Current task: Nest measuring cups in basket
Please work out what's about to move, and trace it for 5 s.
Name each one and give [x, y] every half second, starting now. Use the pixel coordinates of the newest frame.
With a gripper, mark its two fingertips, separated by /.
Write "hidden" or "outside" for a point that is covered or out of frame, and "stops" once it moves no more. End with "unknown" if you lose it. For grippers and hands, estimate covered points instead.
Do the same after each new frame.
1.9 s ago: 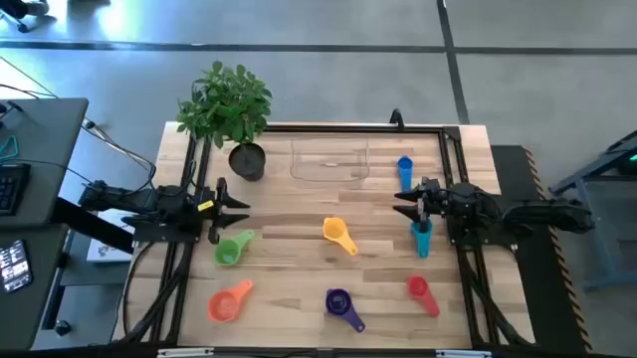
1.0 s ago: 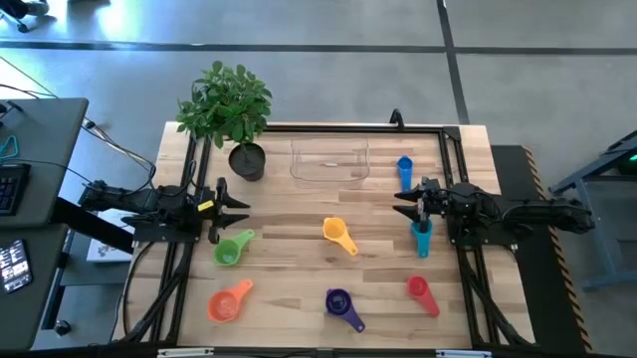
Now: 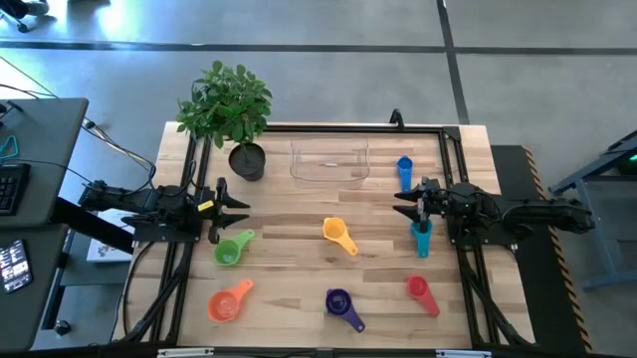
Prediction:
robot's left gripper: [250, 209]/[249, 216] [250, 209]/[249, 216] [250, 205]/[249, 212] [249, 202]/[248, 206] [233, 184]/[229, 188] [234, 191]/[233, 196] [226, 204]/[227, 209] [225, 213]/[227, 218] [219, 219]/[222, 223] [216, 227]/[219, 232] [219, 230]/[223, 235]

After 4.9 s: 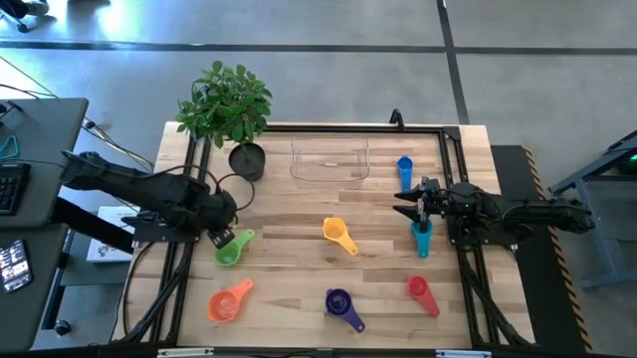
green measuring cup: [233, 249] [233, 249] [233, 249] [233, 249] [233, 249] [233, 252] [236, 252] [238, 252] [225, 271] [220, 291] [221, 298]
robot's left gripper: [219, 228]/[223, 233] [218, 234]/[222, 240] [224, 239]/[228, 245] [224, 239]/[228, 245] [225, 238]/[228, 244] [222, 240]/[225, 246] [223, 242]/[224, 244] [229, 247]/[229, 247] [218, 262]/[218, 262] [211, 280]/[211, 280] [213, 289]/[213, 289]

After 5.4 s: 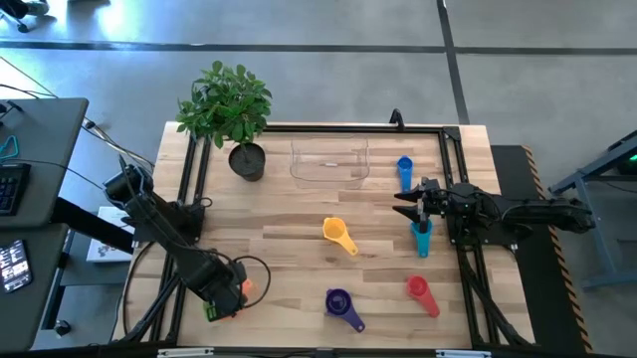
robot's left gripper: [215, 289]/[215, 289] [214, 288]/[215, 291] [210, 289]/[211, 294] [200, 295]/[202, 298] [225, 274]/[227, 277] [230, 262]/[232, 265] [227, 263]/[229, 266] [229, 266]/[231, 269] [228, 272]/[230, 275] [240, 280]/[242, 283] [247, 287]/[248, 289]

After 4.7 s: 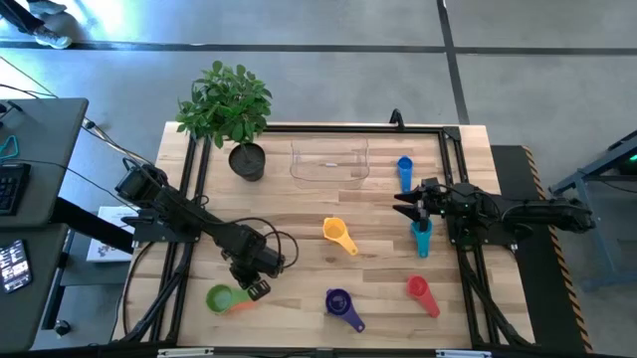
green measuring cup: [227, 297] [228, 298] [228, 298] [228, 298] [228, 298] [229, 298] [236, 296] [258, 283] [281, 263] [289, 258] [287, 259]
orange measuring cup: [230, 300] [230, 300] [230, 300] [230, 300] [230, 300] [232, 300] [240, 299] [262, 287] [285, 267] [293, 261] [292, 262]
robot's left gripper: [244, 285]/[245, 288] [244, 286]/[245, 289] [222, 286]/[223, 289] [220, 283]/[220, 286] [220, 282]/[220, 285] [224, 283]/[223, 286] [227, 285]/[227, 287] [252, 277]/[252, 278] [275, 257]/[275, 258] stops

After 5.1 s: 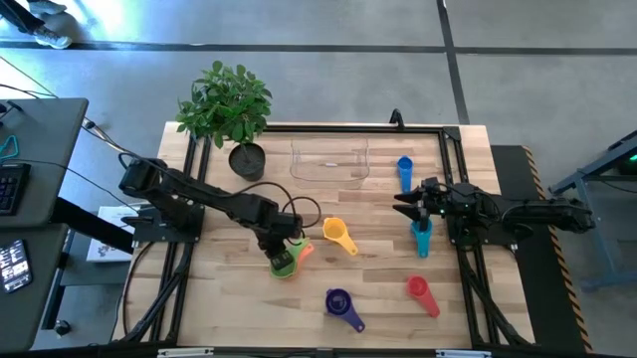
robot's left gripper: [277, 256]/[277, 256] [275, 258]/[276, 259] [275, 258]/[277, 261] [282, 254]/[285, 258] [290, 244]/[292, 247] [280, 224]/[282, 227] [262, 218]/[263, 221] [257, 225]/[258, 229] stops
robot's right gripper: [392, 206]/[394, 198] [392, 206]/[394, 198] [392, 206]/[394, 198] [393, 205]/[394, 198] [406, 183]/[402, 176] [398, 171]/[399, 159] [352, 194]/[353, 182] [324, 229]/[325, 215] [309, 250]/[306, 235] [308, 267]/[302, 252] [304, 264]/[298, 249]

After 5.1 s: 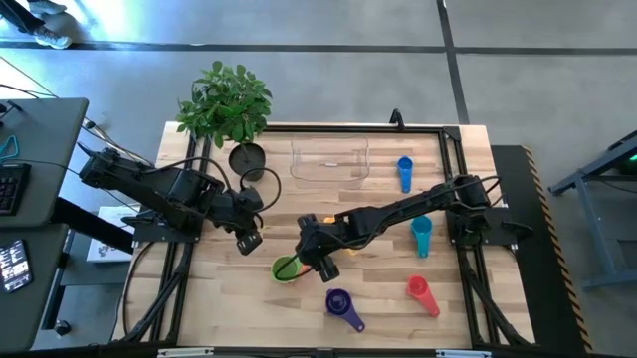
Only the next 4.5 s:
robot's left gripper: [256, 228]/[258, 232] [257, 228]/[258, 231] [258, 225]/[260, 228] [258, 225]/[260, 228] [258, 225]/[260, 228] [258, 227]/[260, 230] [265, 225]/[267, 229] [269, 225]/[270, 229] [256, 237]/[256, 241] [243, 246]/[243, 250]
robot's right gripper: [304, 264]/[298, 249] [306, 267]/[299, 253] [307, 261]/[301, 248] [307, 265]/[301, 251] [308, 267]/[303, 253] [312, 263]/[307, 249] [317, 278]/[315, 263] [312, 285]/[313, 269] [306, 280]/[309, 265] [302, 269]/[308, 256]

